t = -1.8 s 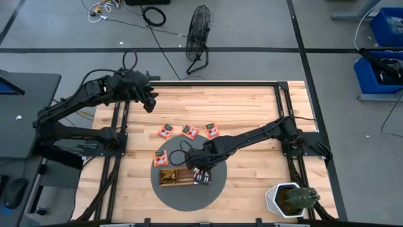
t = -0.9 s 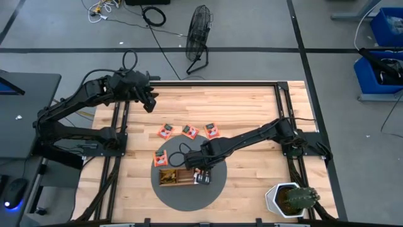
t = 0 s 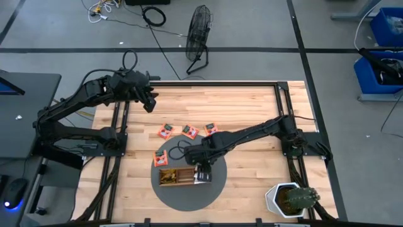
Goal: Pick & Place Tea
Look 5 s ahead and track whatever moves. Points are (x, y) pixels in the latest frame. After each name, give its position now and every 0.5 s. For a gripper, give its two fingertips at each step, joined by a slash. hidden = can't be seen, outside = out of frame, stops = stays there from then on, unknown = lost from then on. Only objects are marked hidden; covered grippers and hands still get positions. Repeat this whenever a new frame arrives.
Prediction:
orange tea packet: (212, 131) (212, 131) (212, 131) (212, 131) (212, 131) (209, 124) (198, 125) (195, 127) (195, 129) (195, 128) (191, 127)
robot's left gripper: (154, 90)/(158, 95) (150, 97)/(155, 101) (152, 106)/(156, 110) (154, 105)/(159, 108) (156, 103)/(161, 106) (161, 98)/(165, 103) (180, 98)/(180, 107) (190, 117)/(188, 125) (195, 120)/(193, 128) (193, 125)/(193, 126) (186, 125)/(186, 125)
robot's right gripper: (201, 169)/(202, 161) (206, 137)/(209, 128) (215, 130)/(220, 125) (214, 135)/(221, 130) (217, 135)/(218, 135) (217, 127)/(217, 127) (202, 128)/(202, 128) (200, 131)/(200, 131) (201, 134)/(201, 134) (201, 135)/(201, 135) (200, 133)/(200, 131)

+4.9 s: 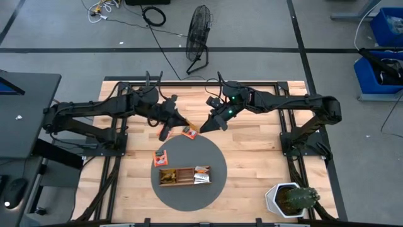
orange tea packet: (193, 126) (185, 130) (180, 137) (187, 155) hidden hidden hidden hidden hidden (186, 177) (186, 178)
robot's left gripper: (190, 124)/(190, 124) (176, 128)/(176, 128) (174, 135)/(174, 135) (180, 153)/(180, 153) (179, 167)/(179, 167) (178, 170)/(178, 170) (179, 169)/(179, 169) (182, 170)/(183, 173) (189, 168)/(191, 178) (184, 155)/(185, 166) (186, 132)/(186, 143)
robot's right gripper: (200, 133)/(200, 132) (200, 140)/(201, 136) (206, 156)/(208, 152) (216, 170)/(217, 166) (220, 170)/(222, 165) (221, 171)/(222, 167) (221, 171)/(222, 166) (221, 170)/(223, 166) (223, 169)/(225, 165) (224, 167)/(226, 163) (219, 155)/(221, 152)

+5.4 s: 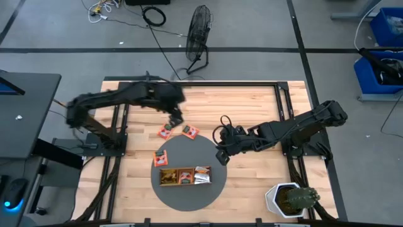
orange tea packet: (166, 131) (166, 131) (166, 131) (166, 131) (166, 131) (167, 131) (170, 132) (176, 135) (177, 136) (179, 140) (182, 139)
robot's left gripper: (178, 105)/(182, 114) (156, 111)/(161, 117) (157, 125)/(162, 129) (157, 129)/(164, 133) (158, 131)/(164, 135) (162, 131)/(163, 132) (165, 133)/(165, 133) (174, 136)/(174, 136) (175, 137)/(175, 137) (176, 142)/(176, 142) (181, 140)/(181, 140)
robot's right gripper: (216, 147)/(219, 144) (208, 132)/(210, 130) (207, 127)/(210, 125) (208, 129)/(210, 126) (208, 130)/(210, 127) (208, 129)/(210, 126) (206, 129)/(208, 126) (195, 129)/(194, 123) (188, 136)/(185, 123) (186, 138)/(184, 127) (186, 138)/(184, 130)

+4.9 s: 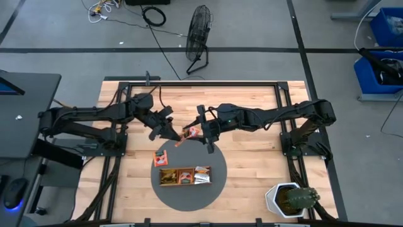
orange tea packet: (182, 139) (183, 139) (185, 137) (188, 134) (198, 139) (203, 140) (201, 138) (199, 137) (198, 124) (197, 109) (196, 102)
robot's left gripper: (180, 140)/(180, 140) (182, 142)/(181, 142) (182, 140)/(181, 141) (177, 131)/(177, 132) (176, 126)/(176, 128) (194, 121)/(192, 128) (202, 128)/(199, 137) (200, 134)/(200, 136) (199, 127)/(199, 127) (193, 106)/(193, 107) (192, 97)/(192, 97)
robot's right gripper: (186, 139)/(183, 129) (187, 138)/(187, 138) (189, 138)/(189, 138) (194, 134)/(194, 134) (204, 134)/(204, 134) (208, 142)/(208, 142) (204, 139)/(204, 139) (204, 139)/(204, 139) (211, 138)/(212, 134) (206, 113)/(210, 104) (199, 107)/(203, 97)

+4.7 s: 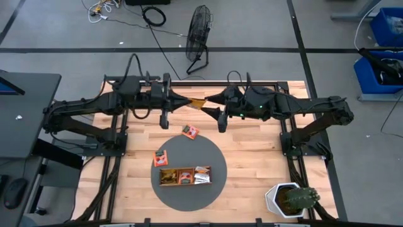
orange tea packet: (196, 103) (196, 100) (198, 100) (199, 103) (198, 109) (195, 115) (194, 119) (188, 131) (186, 149) (185, 164) (185, 174)
robot's left gripper: (192, 101)/(192, 101) (192, 98)/(192, 98) (193, 97)/(193, 97) (195, 99)/(195, 100) (186, 98)/(187, 105) (190, 104)/(190, 115) (191, 113)/(191, 115) (187, 129)/(187, 129) (181, 146)/(181, 146) (185, 161)/(185, 161) (188, 170)/(188, 170)
robot's right gripper: (201, 108)/(205, 98) (198, 107)/(201, 97) (198, 105)/(199, 100) (199, 107)/(199, 106) (202, 114)/(202, 113) (197, 118)/(197, 118) (196, 119)/(196, 119) (196, 122)/(197, 118) (209, 124)/(212, 119) (213, 138)/(215, 135) (219, 154)/(220, 152)

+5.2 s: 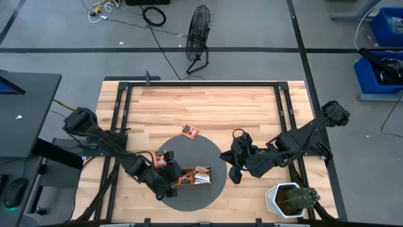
robot's left gripper: (187, 173)/(187, 173) (186, 177)/(186, 177) (184, 177)/(184, 177) (187, 176)/(187, 181) (184, 157)/(185, 166) (148, 148)/(155, 151) (148, 155)/(158, 158) (152, 161)/(161, 163) (153, 162)/(161, 164) (156, 161)/(160, 162) (156, 155)/(156, 156)
robot's right gripper: (220, 157)/(221, 154) (220, 155)/(221, 153) (219, 153)/(220, 151) (219, 153)/(220, 151) (219, 153)/(220, 150) (216, 151)/(219, 146) (213, 154)/(217, 147) stops

